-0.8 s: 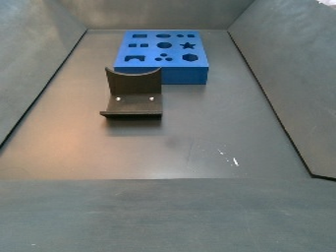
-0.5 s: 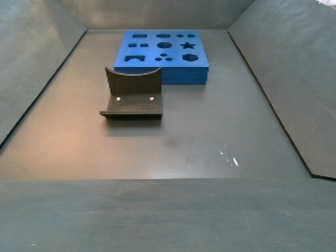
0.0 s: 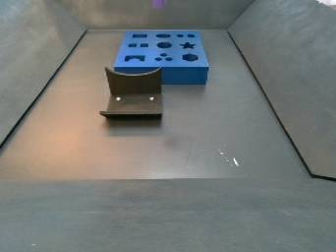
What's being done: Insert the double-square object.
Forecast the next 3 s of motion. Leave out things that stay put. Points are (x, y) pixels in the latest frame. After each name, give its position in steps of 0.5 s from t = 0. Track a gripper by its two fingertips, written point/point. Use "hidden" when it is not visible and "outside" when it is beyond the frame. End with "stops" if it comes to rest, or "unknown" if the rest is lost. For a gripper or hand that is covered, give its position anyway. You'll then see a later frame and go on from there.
purple double-square peg: (159, 2) (149, 8) (146, 14) (144, 18) (141, 22) (139, 25) (139, 33)
robot gripper: outside outside (144, 14)/(138, 11) (140, 16)/(136, 13) (135, 22)/(135, 18) (132, 25)/(132, 22) (132, 34)/(133, 30)

